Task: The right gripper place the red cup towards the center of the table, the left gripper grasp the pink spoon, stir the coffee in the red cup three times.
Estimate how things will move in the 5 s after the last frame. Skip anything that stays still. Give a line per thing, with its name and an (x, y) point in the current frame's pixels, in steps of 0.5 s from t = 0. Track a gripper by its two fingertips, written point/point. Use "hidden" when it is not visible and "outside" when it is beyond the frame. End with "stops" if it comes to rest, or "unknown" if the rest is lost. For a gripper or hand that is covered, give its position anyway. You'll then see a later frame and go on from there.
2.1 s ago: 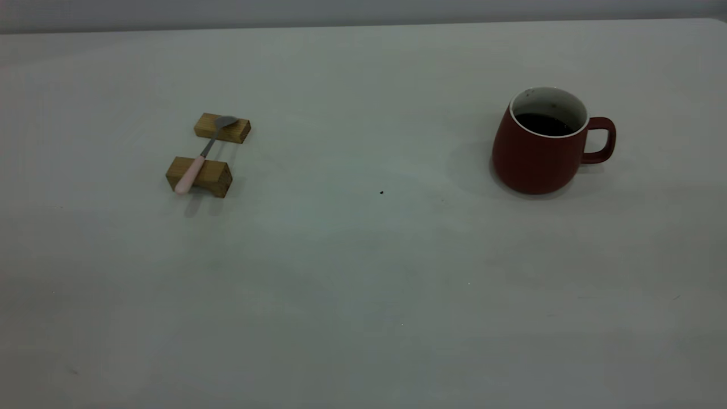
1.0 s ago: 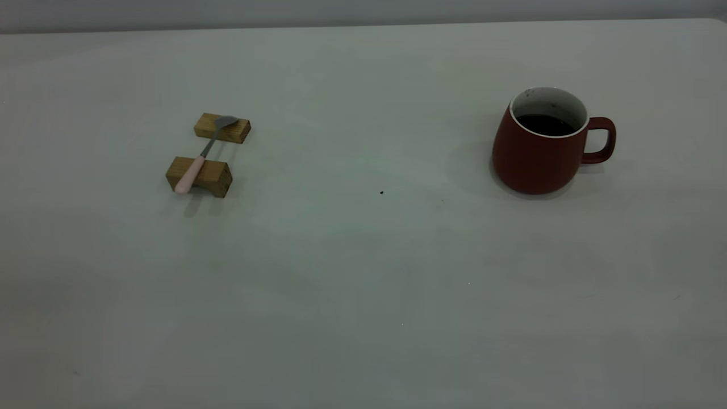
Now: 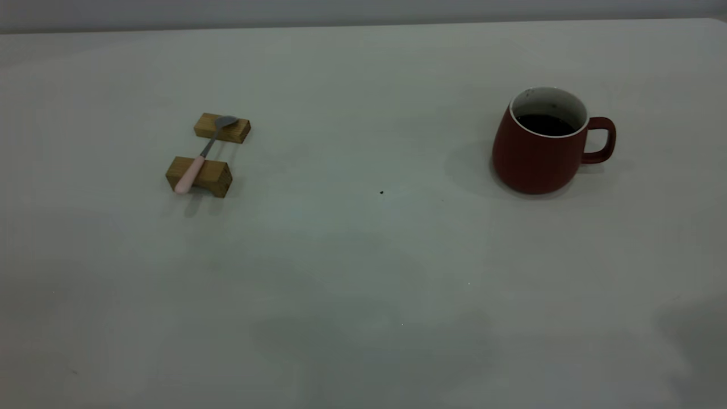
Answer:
red cup: (548, 141) (548, 141) (548, 141) (548, 141) (536, 141) (511, 140) (443, 153) (392, 161) (385, 161) stops
robot's right gripper: outside outside (652, 130)/(670, 99) (628, 144)/(638, 109) (599, 148)/(604, 109) (549, 157)/(552, 115) (476, 166)/(482, 124) (410, 169)/(424, 130) (430, 58)/(463, 30) outside outside

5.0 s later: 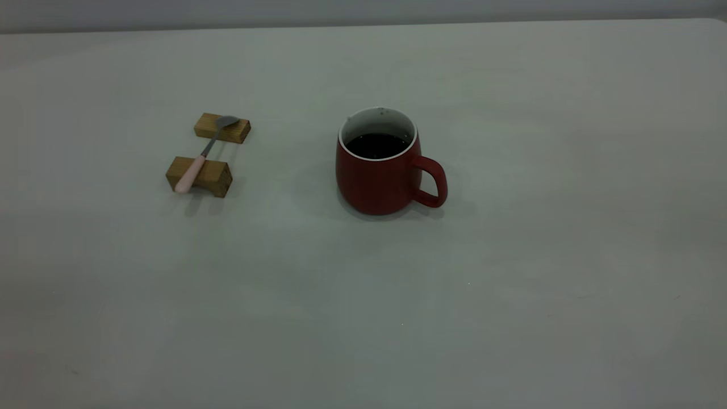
pink-handled spoon: (206, 153) (206, 153) (206, 153) (206, 153) (206, 153) (206, 153) (206, 153) (206, 153) (206, 153) (206, 153) (215, 72)
robot's left gripper: outside outside outside outside outside outside (46, 82)/(109, 82) (150, 149)/(200, 153) (163, 182)/(210, 185) (181, 193)/(199, 194) (200, 114)/(214, 111)

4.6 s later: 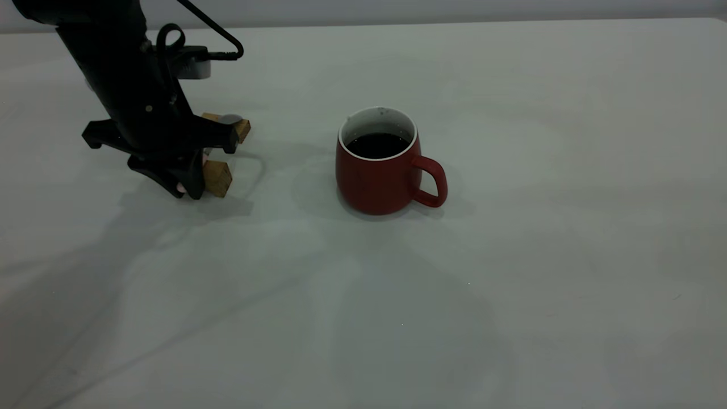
pink-handled spoon: (207, 153) (220, 45) (273, 66) (326, 86) (379, 107) (402, 119) (391, 120) stops
robot's left gripper: (185, 190)/(198, 191) (227, 76)/(242, 67) outside (406, 25)/(407, 16) (410, 67)/(410, 58) (430, 80)/(430, 72) (421, 84)/(421, 74) (411, 94)/(412, 86) (421, 73)/(422, 64) (400, 87)/(401, 77) (411, 100)/(414, 91)

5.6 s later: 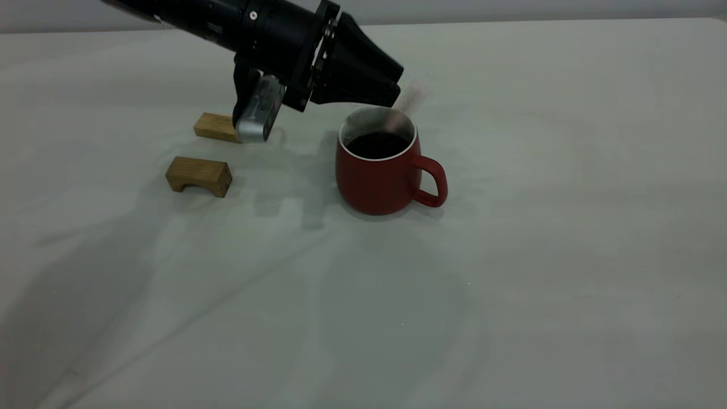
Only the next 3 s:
robot's left gripper: (396, 98)/(401, 75) (326, 44)/(359, 7) outside outside outside outside outside

